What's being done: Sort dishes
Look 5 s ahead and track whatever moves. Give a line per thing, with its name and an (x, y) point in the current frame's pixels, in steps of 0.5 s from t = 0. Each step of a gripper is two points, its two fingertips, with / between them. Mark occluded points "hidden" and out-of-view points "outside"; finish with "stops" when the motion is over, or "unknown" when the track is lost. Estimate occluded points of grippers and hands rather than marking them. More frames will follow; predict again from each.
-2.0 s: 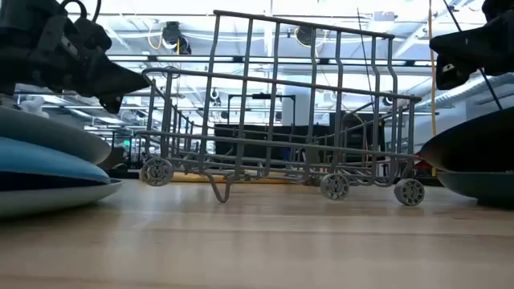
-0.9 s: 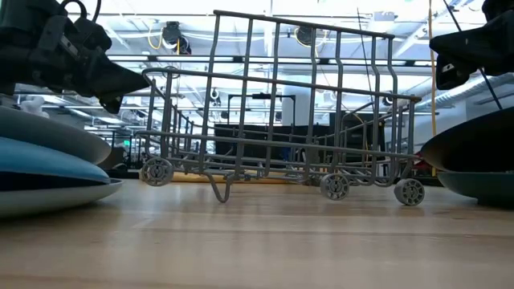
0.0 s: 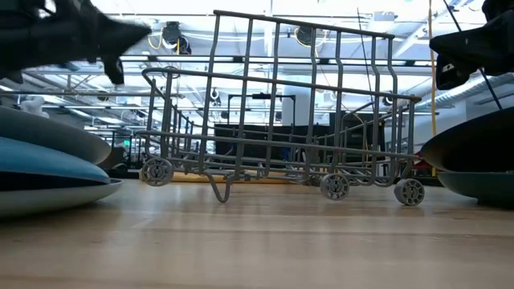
robot's left gripper: (151, 25)/(151, 25) (172, 1)/outside (123, 24)/(110, 0) (70, 92)/(50, 81) (41, 96)/(9, 66) outside outside outside outside outside outside
robot's right gripper: (436, 39)/(434, 40) (436, 40)/(434, 41) (436, 40)/(434, 41) outside outside outside outside outside outside stops

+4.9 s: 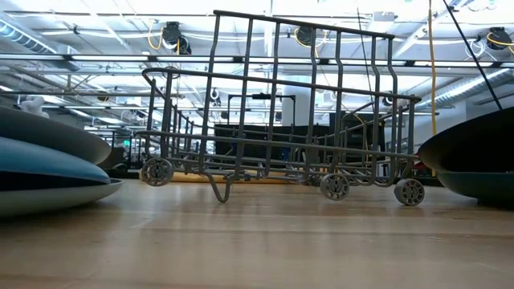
gray plate: (39, 135) (39, 135) (39, 136) (45, 141) (51, 145) (58, 103) (66, 61) (80, 28) (115, 6) (179, 3) (215, 2)
blue plate: (39, 164) (39, 164) (39, 168) (42, 177) (44, 183) stops

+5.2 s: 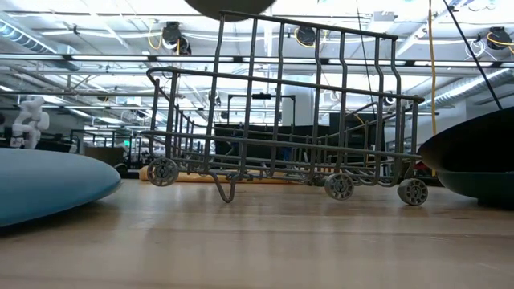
gray plate: (230, 2) (248, 4) (255, 18) (259, 57) (262, 71) (262, 74) (263, 77) (270, 84) (277, 79) (277, 81) (284, 71)
robot's left gripper: outside outside outside (219, 8)/(219, 8) (229, 18)/(229, 18) (230, 22)/(230, 22) (234, 25)/(234, 25) (240, 28)/(240, 28) (241, 26)/(241, 26) (242, 25)/(242, 25) (244, 14)/(244, 14)

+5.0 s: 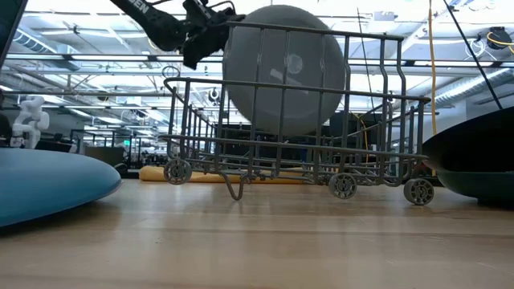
gray plate: (284, 71) (287, 51) (292, 47) (284, 66) (282, 90) (284, 105) (284, 106) (284, 106) (284, 106) (280, 108) (274, 110)
robot's left gripper: (244, 14)/(244, 14) outside outside (245, 19)/(245, 19) (242, 42)/(242, 42) (245, 56)/(245, 56) (245, 57)/(245, 57) (245, 57)/(245, 57) (245, 57)/(245, 57) (247, 60)/(244, 55) (254, 60)/(245, 49)
robot's right gripper: outside outside outside outside outside outside outside (332, 24)/(335, 28) (308, 60)/(309, 61) (291, 80)/(291, 80) (288, 87)/(288, 87)

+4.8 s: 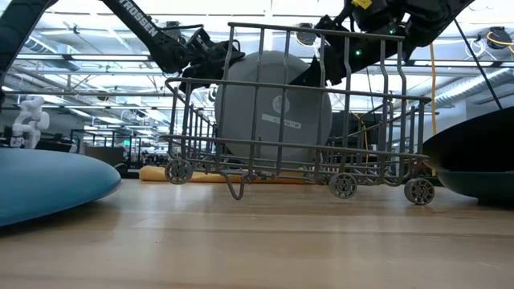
gray plate: (274, 110) (274, 110) (274, 110) (274, 110) (274, 110) (274, 110) (274, 110) (274, 110) (273, 110) (274, 107) (280, 101)
wire dish rack: (294, 120) (294, 120) (294, 120) (294, 120) (294, 120) (294, 120) (294, 120) (294, 120) (286, 120) (277, 121) (276, 122)
robot's left gripper: (250, 63)/(244, 55) (257, 44)/(248, 33) (250, 20)/(240, 9) outside outside (213, 33)/(212, 25) (214, 78)/(215, 72) (224, 85)/(224, 78) (231, 92)/(231, 89) (235, 73)/(235, 73) (239, 64)/(239, 64)
robot's right gripper: (288, 87)/(288, 87) (288, 87)/(288, 87) (289, 88)/(289, 88) (307, 14)/(308, 15) outside (327, 32)/(327, 36) (328, 72)/(327, 77) (319, 96)/(315, 101) (317, 96)/(316, 99) (321, 78)/(320, 79) (322, 70)/(322, 71)

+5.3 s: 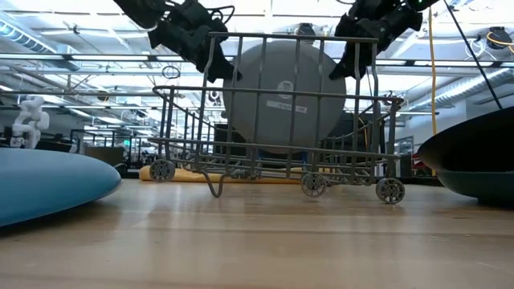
gray plate: (284, 97) (284, 100) (284, 103) (284, 106) (285, 104) (285, 103) (285, 103) (287, 106) (286, 109) (285, 113) (284, 115)
robot's left gripper: (243, 78)/(243, 78) (245, 85)/(245, 83) (244, 89)/(245, 86) (244, 93)/(245, 89) (241, 107)/(242, 97) (240, 98)/(242, 88) (242, 87)/(245, 76) (239, 89)/(242, 80) (238, 98)/(242, 90) (239, 105)/(243, 96) (238, 106)/(242, 97)
robot's right gripper: (325, 76)/(325, 77) (328, 86)/(328, 88) (324, 85)/(325, 89) (324, 90)/(325, 94) (322, 98)/(323, 105) (322, 97)/(323, 104) (322, 96)/(323, 104) (320, 96)/(322, 104) (320, 98)/(323, 104) (318, 99)/(321, 102) (315, 89)/(317, 90)

